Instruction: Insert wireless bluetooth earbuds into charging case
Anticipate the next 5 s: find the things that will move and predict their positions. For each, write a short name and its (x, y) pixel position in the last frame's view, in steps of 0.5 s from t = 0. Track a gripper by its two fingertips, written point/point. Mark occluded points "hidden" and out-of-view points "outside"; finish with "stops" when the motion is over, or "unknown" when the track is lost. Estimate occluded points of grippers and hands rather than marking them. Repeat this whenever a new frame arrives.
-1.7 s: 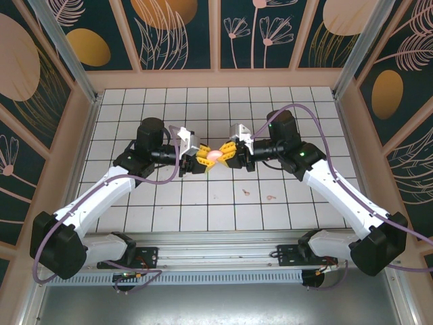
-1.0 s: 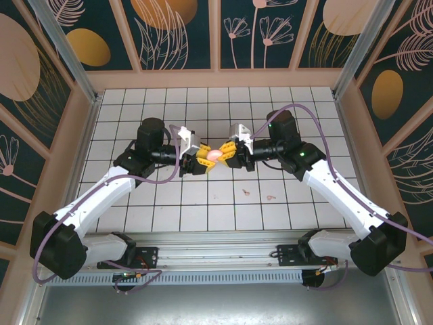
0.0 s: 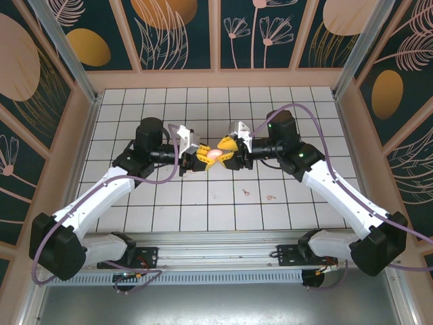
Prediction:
robot's left gripper: (215, 157)/(215, 161) (215, 156)/(215, 160) (216, 157)/(216, 162) (211, 163)/(212, 167) stops
robot's right gripper: (217, 158)/(218, 147) (220, 152)/(221, 140) (222, 148)/(225, 136) (230, 146)/(236, 137) (246, 170)/(254, 170) (262, 185)/(273, 188) (263, 188)/(274, 192) (263, 193)/(273, 196) (262, 196)/(272, 199) (262, 198)/(273, 201) (260, 192)/(271, 195)

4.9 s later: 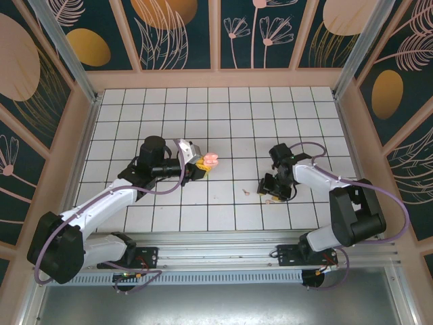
robot's right gripper: (261, 195)/(272, 198) (261, 194)/(271, 197) (261, 200)/(271, 203) (262, 196)/(271, 199) (262, 199)/(269, 200) (263, 200)/(269, 201) (263, 202)/(269, 203) (264, 201)/(269, 201) (255, 172)/(259, 172) (239, 151)/(242, 151) (226, 150)/(230, 149)

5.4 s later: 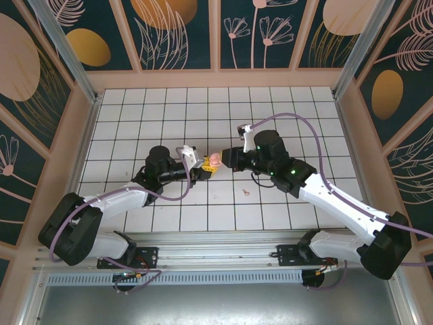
pink charging case: (215, 160) (215, 159) (214, 157) (215, 154) (215, 152) (214, 151) (214, 149) stops
pink wireless earbud: (221, 157) (219, 156) (219, 155) (219, 152) (219, 150) (218, 149) (218, 149) (218, 148) hidden (218, 147) (218, 147)
robot's left gripper: (216, 164)/(217, 167) (216, 162)/(217, 165) (216, 159)/(217, 163) (217, 157)/(218, 161) (217, 156)/(218, 159) (217, 155)/(218, 158) (217, 154)/(218, 157) stops
robot's right gripper: (221, 154)/(224, 153) (219, 154)/(222, 153) (219, 155)/(222, 154) (220, 150)/(224, 149) (220, 147)/(223, 146) (218, 147)/(222, 146) (218, 148)/(222, 147) (217, 151)/(227, 148) (217, 147)/(231, 143) stops

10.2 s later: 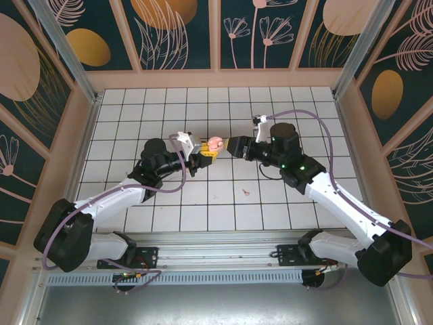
robot's right gripper: (226, 142)/(235, 141) (222, 141)/(230, 141) (222, 143)/(230, 142) (224, 144)/(233, 143) (222, 143)/(231, 143) (223, 146)/(232, 146) (241, 170)/(251, 172) (242, 192)/(251, 194) (243, 198)/(251, 200) (248, 196)/(254, 197) (248, 186)/(254, 187)

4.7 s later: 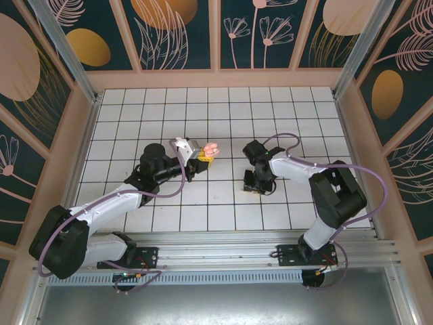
pink charging case: (210, 150) (210, 150) (210, 150) (210, 151) (210, 151) (211, 152) (215, 155) (220, 160) stops
pink wireless earbud: (214, 151) (214, 151) (214, 151) (214, 151) (214, 152) (215, 153) (219, 156) (224, 161) (225, 164) hidden hidden
robot's left gripper: (211, 154)/(213, 157) (211, 154)/(213, 157) (211, 154)/(213, 157) (211, 154)/(213, 157) (211, 154)/(213, 157) (211, 154)/(213, 157) (215, 159)/(216, 162) (221, 163)/(222, 166) stops
robot's right gripper: (248, 191)/(254, 192) (247, 181)/(253, 182) (245, 185)/(250, 186) (244, 188)/(250, 189) (244, 188)/(249, 189) (244, 188)/(248, 188) (242, 168)/(246, 169) (230, 150)/(234, 148) (218, 148)/(221, 145) (221, 157)/(225, 154) (223, 157)/(226, 155)

